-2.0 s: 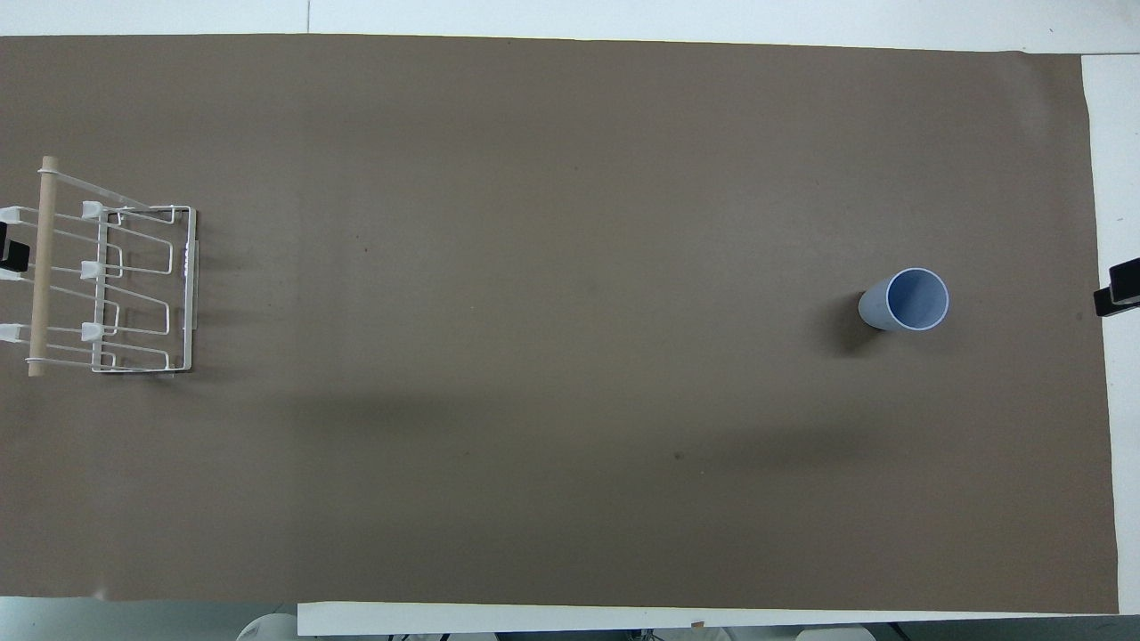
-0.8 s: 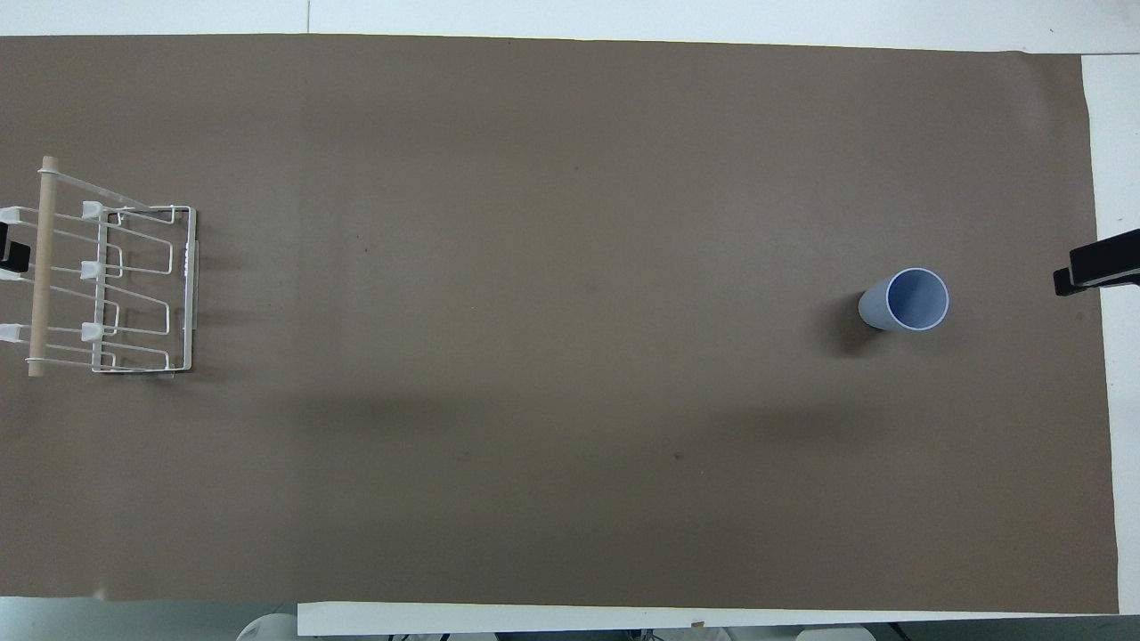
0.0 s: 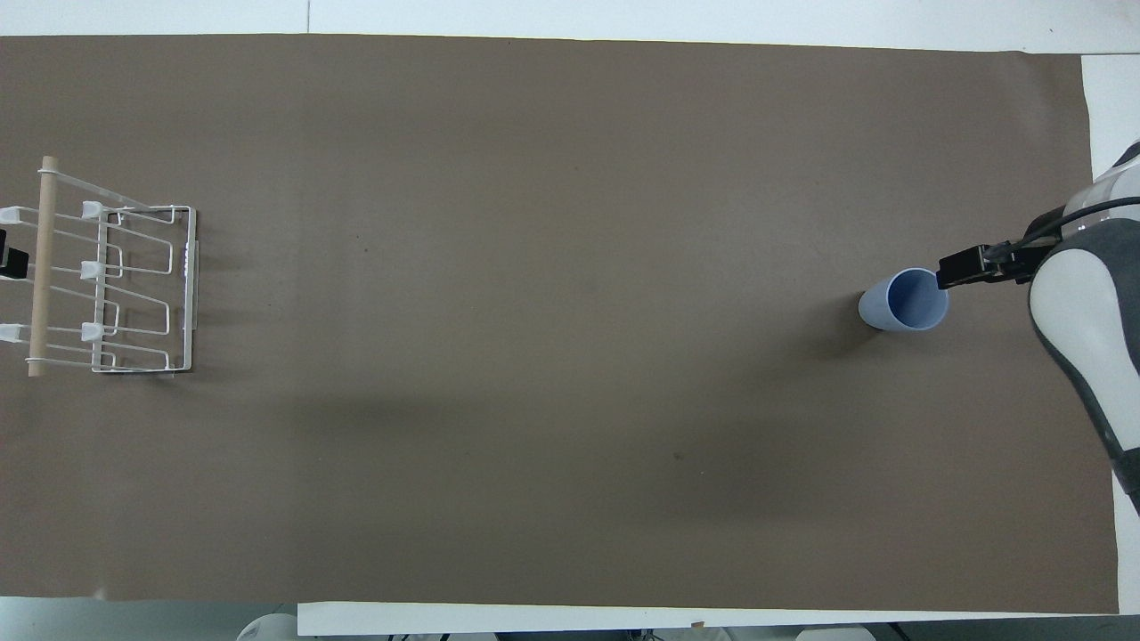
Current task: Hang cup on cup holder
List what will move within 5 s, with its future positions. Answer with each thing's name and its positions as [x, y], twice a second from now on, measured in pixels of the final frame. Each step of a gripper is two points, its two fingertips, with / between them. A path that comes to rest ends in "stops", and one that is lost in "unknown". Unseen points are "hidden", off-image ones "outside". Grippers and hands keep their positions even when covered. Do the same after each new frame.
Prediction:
light blue cup: [905, 301] [905, 301] [905, 301] [905, 301] [904, 302] [898, 296] [835, 278] [752, 263] [661, 258] [592, 276] [585, 286]
robot's left gripper: [13, 264]/outside [15, 268]/outside [16, 271]/outside [19, 273]/outside [23, 283]/outside [27, 284]/outside [127, 265]/[32, 303] [251, 251]/[207, 332] [358, 240]/[349, 329] [461, 260]/[454, 346] [474, 233]/[468, 324]
robot's right gripper: [1017, 276]/[944, 280] [974, 295]/[915, 301] [957, 291]/[911, 297] [944, 296]/[911, 300] [933, 298]/[920, 300] [931, 295]/[927, 295] [866, 284]/[864, 284] [769, 269]/[767, 268] [680, 277]/[679, 276] [617, 296]/[617, 294] [612, 306]/[611, 304]

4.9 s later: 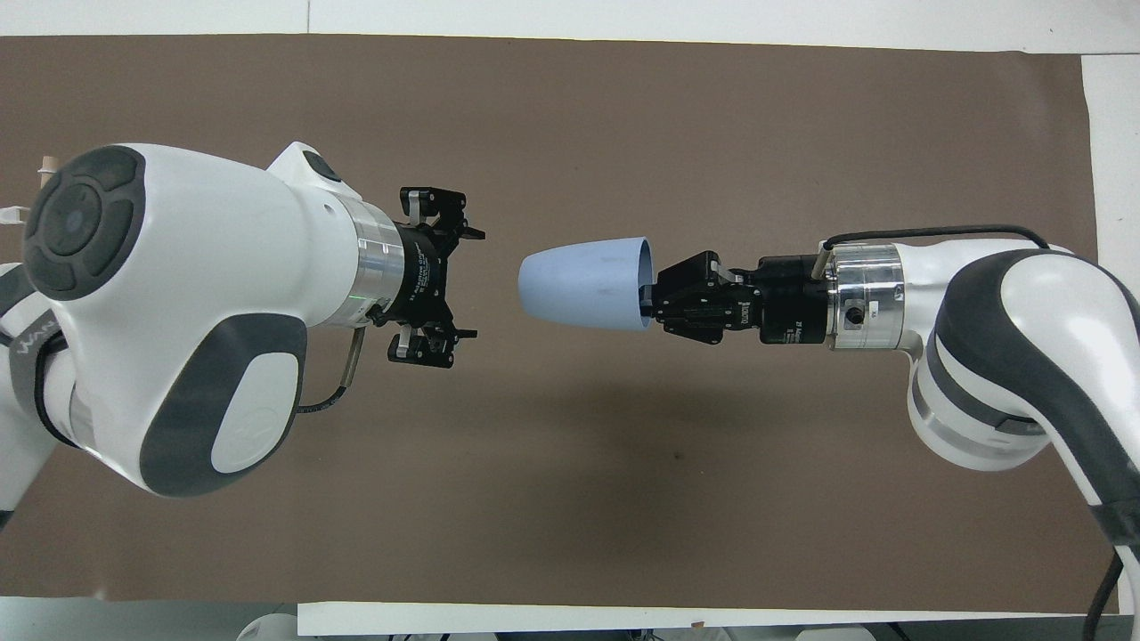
light blue cup: [588, 285] [570, 290] [551, 294] [552, 294] [551, 296] [548, 301] [540, 308] [438, 291] hidden [142, 217] [68, 183]
robot's left gripper: [473, 235]/[467, 325] [501, 240]/[492, 331] [545, 234]/[535, 326] [549, 247]/[538, 332] [557, 257]/[545, 335] [557, 259]/[545, 333] [558, 274]/[542, 348] [464, 266]/[442, 340] [224, 219]/[193, 284] [144, 194]/[130, 255] [50, 152]/[41, 216]
robot's right gripper: [611, 306]/[611, 304] [607, 308]/[606, 306] [573, 312]/[571, 310] [573, 313]/[572, 311] [571, 318]/[570, 316] [572, 318]/[570, 316] [585, 326]/[571, 297] [631, 321]/[607, 284] [783, 312]/[734, 301] [958, 304]/[883, 310] outside/[1048, 322]

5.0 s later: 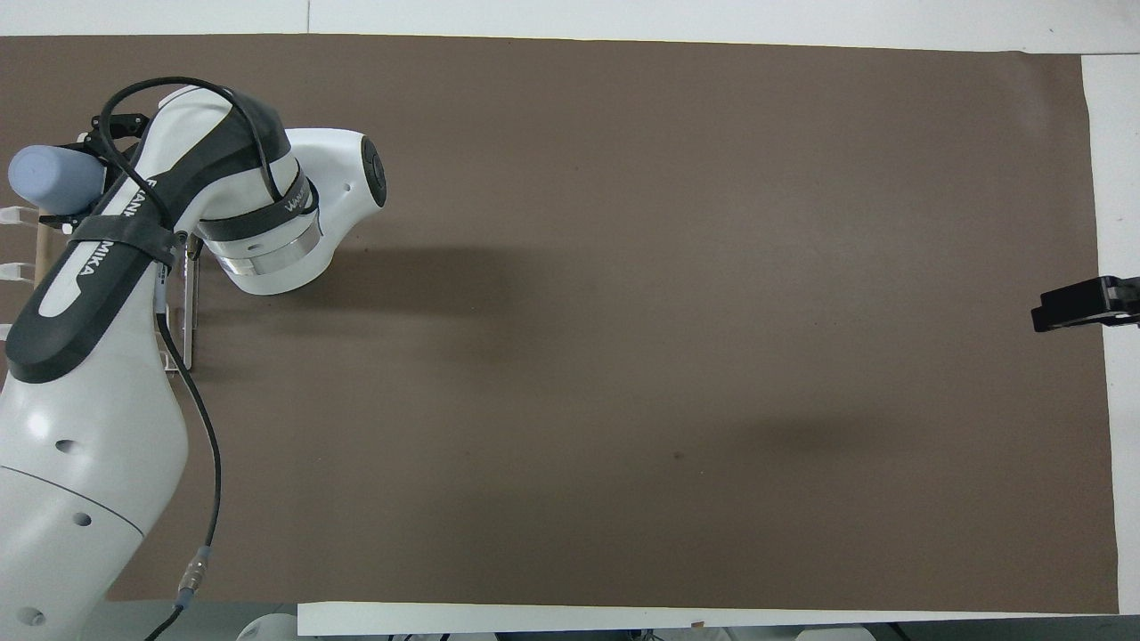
light blue cup: [68, 183] [50, 175] [68, 188] [108, 206] [121, 212] [126, 215] stops
robot's left gripper: [51, 152]/[41, 216] [31, 147]/[20, 210] [51, 160]/[40, 221] [88, 175]/[77, 231] [103, 179]/[93, 238] [95, 163]/[87, 233] [5, 95]/[0, 179] outside outside outside [66, 221]/outside
robot's right gripper: outside/[1047, 322] outside/[1110, 317] outside/[1099, 321] stops

